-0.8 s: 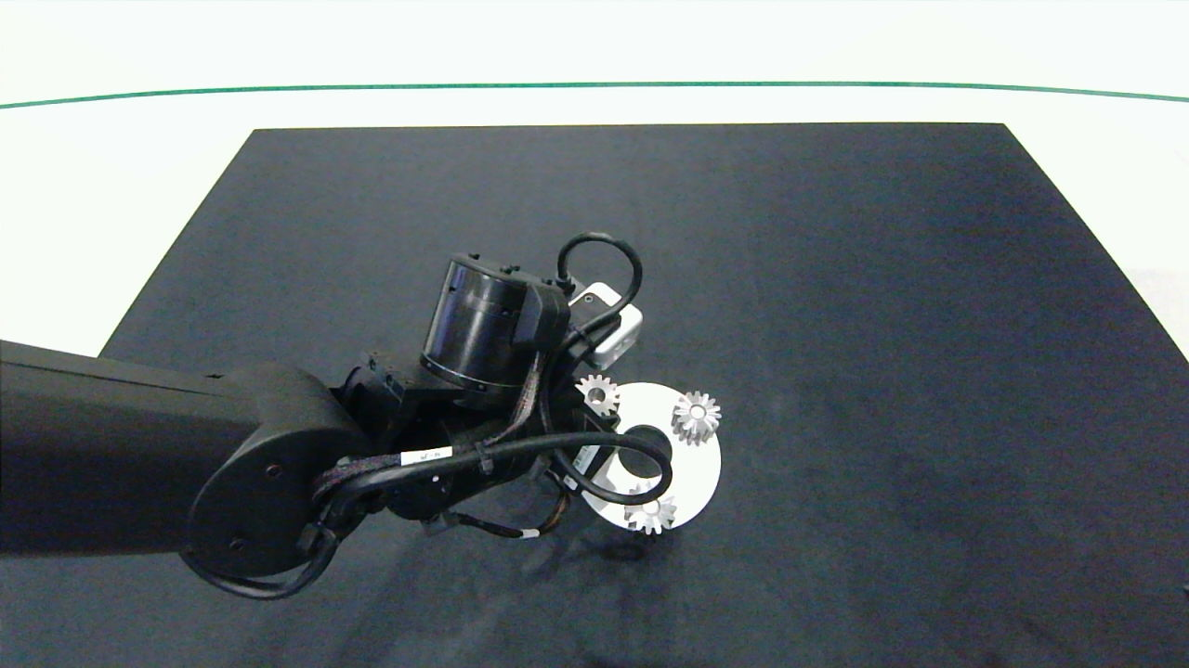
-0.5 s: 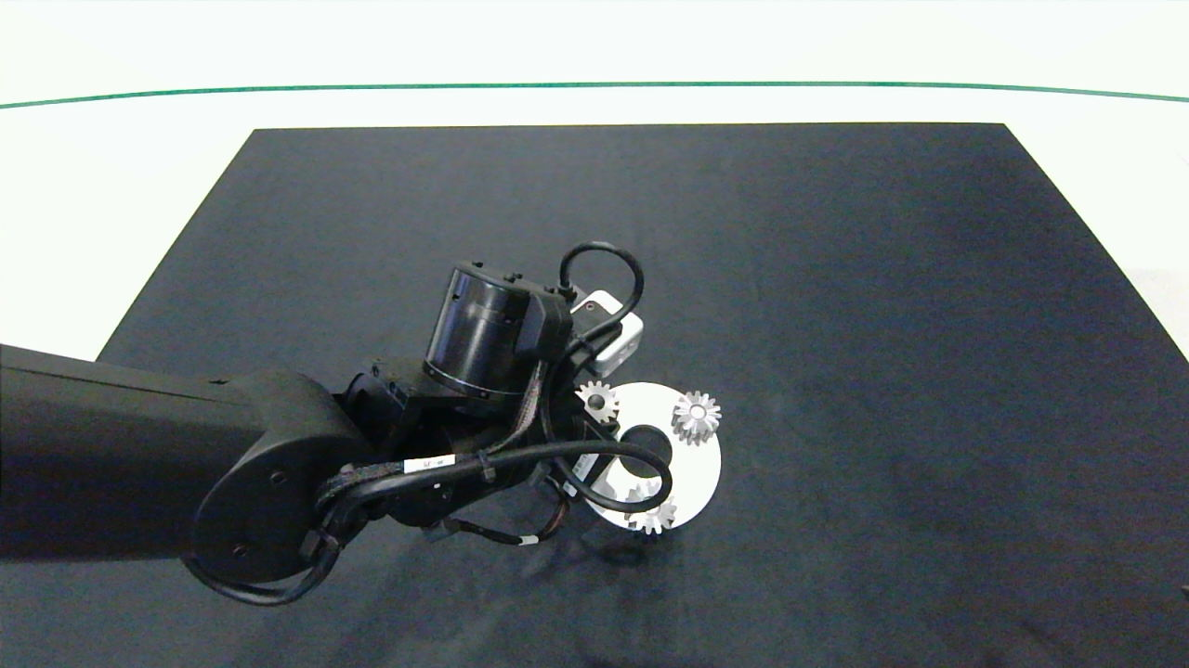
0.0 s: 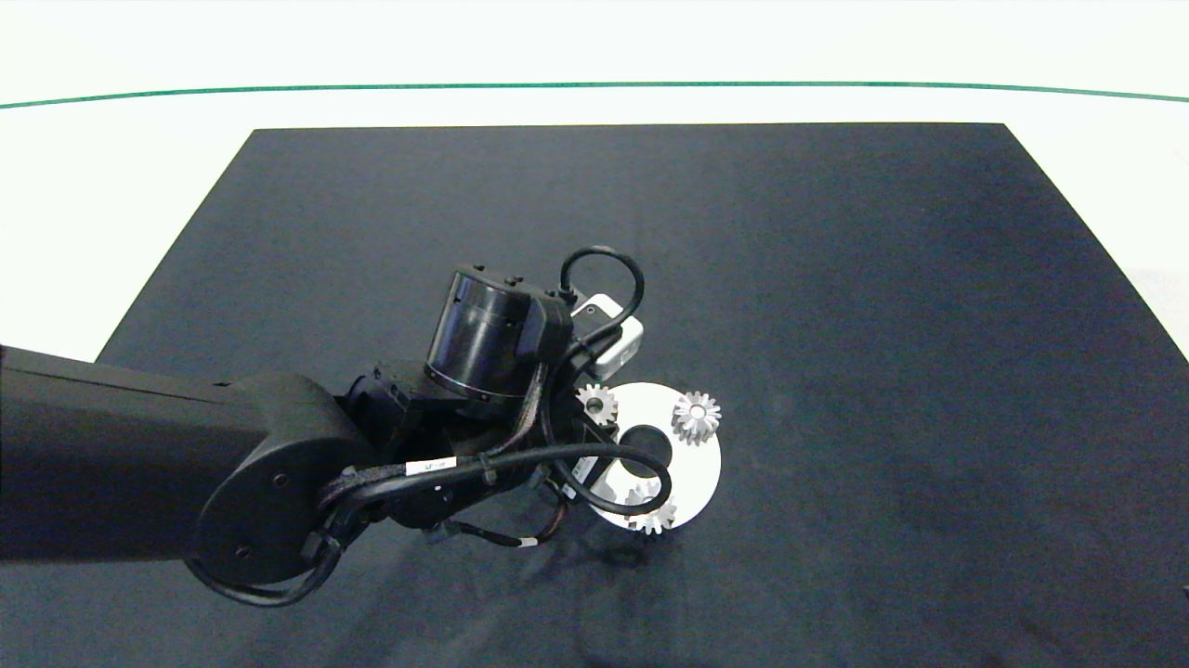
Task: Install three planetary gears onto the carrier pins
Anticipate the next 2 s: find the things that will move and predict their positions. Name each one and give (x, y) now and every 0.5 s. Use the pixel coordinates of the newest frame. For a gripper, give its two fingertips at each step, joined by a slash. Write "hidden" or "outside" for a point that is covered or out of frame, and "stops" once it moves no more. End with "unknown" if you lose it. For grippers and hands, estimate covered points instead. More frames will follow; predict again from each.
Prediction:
robot's left gripper: (597, 415)/(597, 415) (603, 418)/(603, 418) (587, 399)/(623, 437) (569, 381)/(643, 458) (560, 378)/(634, 455)

